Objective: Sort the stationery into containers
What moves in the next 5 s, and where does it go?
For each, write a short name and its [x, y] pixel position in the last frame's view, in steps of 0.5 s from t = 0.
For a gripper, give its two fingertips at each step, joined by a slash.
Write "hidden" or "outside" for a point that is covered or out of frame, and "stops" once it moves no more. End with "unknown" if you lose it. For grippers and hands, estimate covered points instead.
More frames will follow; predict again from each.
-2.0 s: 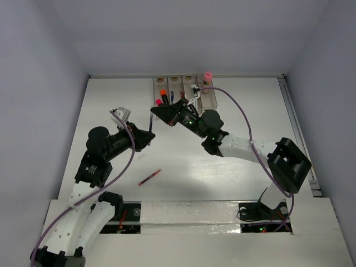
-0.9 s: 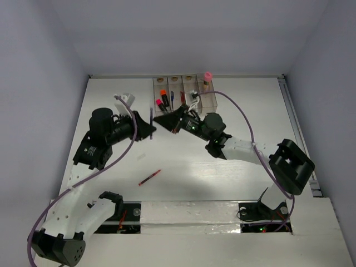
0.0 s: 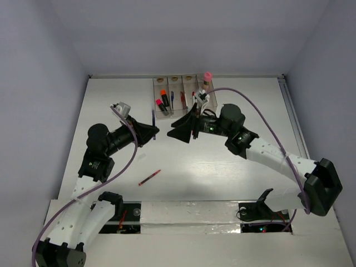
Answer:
purple pen: [154, 125] [158, 132] [158, 131] [160, 127] [162, 120] [166, 101] [176, 80] [180, 90] [178, 98] [176, 104] [176, 104]
clear cap of purple pen: [153, 108] [159, 116] hidden hidden [168, 105] [171, 93] hidden hidden hidden [176, 95] [176, 95]
robot's left gripper: [157, 127]/[158, 128] [161, 135]/[162, 136] [162, 135]/[163, 136] [162, 129]/[163, 130] [164, 126]/[164, 127] [156, 133]/[167, 141] [148, 132]/[162, 140] [147, 133]/[162, 140] [145, 132]/[161, 139] [125, 128]/[144, 132] [123, 129]/[142, 134]
robot's right gripper: [167, 133]/[171, 125] [154, 115]/[158, 107] [152, 113]/[153, 112] [154, 112]/[155, 110] [165, 104]/[165, 103] [169, 84]/[170, 84] [176, 65]/[178, 64] [177, 87]/[179, 87] [170, 85]/[182, 83] [160, 135]/[160, 135] [150, 179]/[159, 174]

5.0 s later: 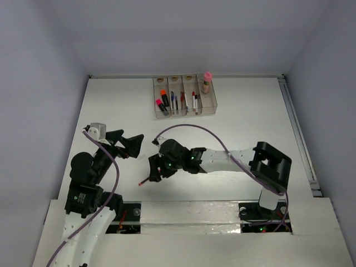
red pen: [150, 177] [150, 177] [149, 177] [149, 176] [152, 174] [165, 165] [163, 139] [148, 122] [142, 125] [139, 129] [134, 126]
robot's left gripper: [123, 129]/[142, 134] [124, 130]/[143, 136] [125, 131]/[144, 136] [124, 131]/[143, 136] [122, 131]/[142, 135] [121, 131]/[141, 132] [142, 134]/[155, 138] [142, 133]/[153, 136] [141, 132]/[146, 133] [141, 132]/[142, 133] [139, 129]/[140, 130]
robot's right gripper: [150, 179]/[159, 174] [148, 179]/[158, 174] [149, 177]/[158, 172] [148, 173]/[155, 168] [151, 168]/[153, 167] [157, 165]/[157, 165] [164, 125]/[164, 125] [146, 111]/[146, 111] [139, 119]/[139, 119] [136, 123]/[136, 122] [158, 122]/[159, 120]

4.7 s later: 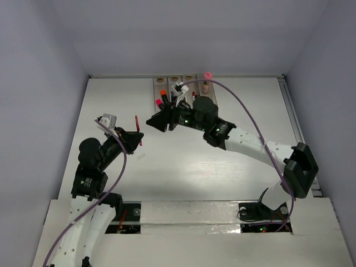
red pen: [139, 130] [130, 123] [123, 117] [125, 117] [127, 118] [132, 118] [138, 125] stops
robot's left gripper: [141, 132]/[142, 133] [132, 120]/[133, 121] [128, 118]/[129, 118] [130, 118]/[131, 118] [130, 118]/[132, 119] [136, 120]/[138, 121] [145, 130]/[146, 130] [144, 130]/[146, 130] stops
robot's right gripper: [146, 120]/[151, 116] [153, 137]/[154, 134] [140, 156]/[142, 145] [141, 164]/[142, 151] [140, 157]/[140, 156] [153, 154]/[153, 154] [161, 134]/[161, 134] [174, 156]/[174, 156] [174, 162]/[178, 155] [172, 163]/[180, 155] [172, 171]/[181, 165]

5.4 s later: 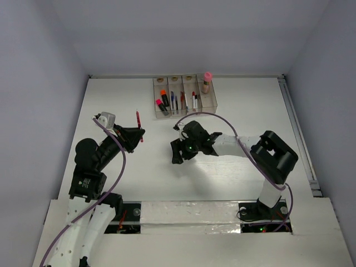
red pen: [140, 126] [140, 126] [140, 126] [140, 127] [140, 127] [140, 127] [140, 127] [141, 128] [146, 132] stops
clear cap of red pen: hidden hidden hidden hidden hidden hidden hidden hidden hidden [152, 110] [144, 112]
robot's left gripper: [143, 128]/[144, 129] [143, 128]/[144, 129] [143, 128]/[144, 129] [143, 129]/[144, 129] [143, 129]/[144, 130] [143, 129]/[144, 130] [143, 129]/[144, 130] [145, 130]/[146, 131] [149, 134]/[150, 134] stops
robot's right gripper: [173, 161]/[182, 156] [173, 154]/[183, 148] [176, 152]/[186, 146] [175, 160]/[184, 155] [170, 156]/[179, 151] [171, 151]/[177, 148] [173, 150]/[177, 147] [176, 148]/[177, 147] [166, 118]/[167, 117] [151, 103]/[152, 103] [143, 104]/[144, 103]

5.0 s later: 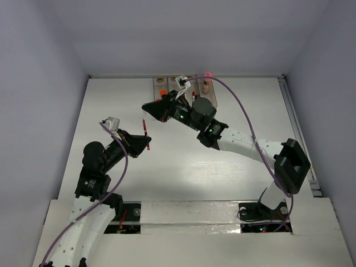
red pen: [146, 134] [146, 134] [146, 134] [146, 134] [145, 134] [147, 137] [148, 137] [149, 136] [150, 134] [135, 92] [145, 113]
clear cap of red pen: [144, 112] [141, 112] [141, 112] [141, 113] [142, 115] [145, 119] [147, 119] [150, 118] [152, 116] [132, 69] [144, 94]
robot's left gripper: [149, 137]/[150, 137] [149, 137]/[150, 137] [149, 136]/[150, 137] [149, 136]/[150, 136] [148, 136]/[149, 136] [150, 139]/[151, 139] [149, 139]/[150, 139] [151, 138]/[152, 138] [151, 135]/[153, 136] [138, 92]/[140, 92] [148, 116]/[149, 116]
robot's right gripper: [143, 104]/[144, 104] [140, 104]/[141, 104] [140, 105]/[141, 105] [140, 106]/[141, 106] [141, 108]/[142, 108] [142, 117]/[142, 117] [146, 118]/[147, 117] [148, 117]/[148, 117] [151, 116]/[151, 116] [156, 175]/[156, 175] [166, 140]/[172, 133]

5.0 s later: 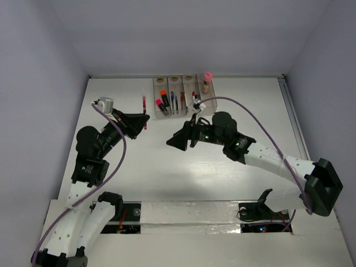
red pen: [145, 112] [153, 127] [154, 129] [155, 127] [160, 124] [162, 129] [171, 98] [175, 93] [178, 97] [178, 105] [178, 105]
clear cap of red pen: [144, 92] [154, 110] hidden hidden [162, 106] [162, 112] [172, 86] hidden hidden [179, 95] [179, 95]
robot's left gripper: [147, 114]/[149, 114] [155, 129]/[156, 129] [156, 130]/[157, 130] [157, 129]/[157, 129] [161, 124]/[162, 125] [161, 122]/[168, 126] [146, 128]/[161, 136] [138, 128]/[156, 135] [137, 128]/[154, 133] [138, 125]/[155, 131] [125, 106]/[144, 116]
robot's right gripper: [166, 142]/[172, 136] [154, 113]/[161, 105] [149, 108]/[152, 106] [150, 109]/[150, 109] [156, 104]/[156, 104] [155, 108]/[156, 108] [170, 81]/[171, 81] [171, 73]/[173, 73] [167, 83]/[179, 80] [182, 70]/[199, 64] [254, 92]/[271, 88]

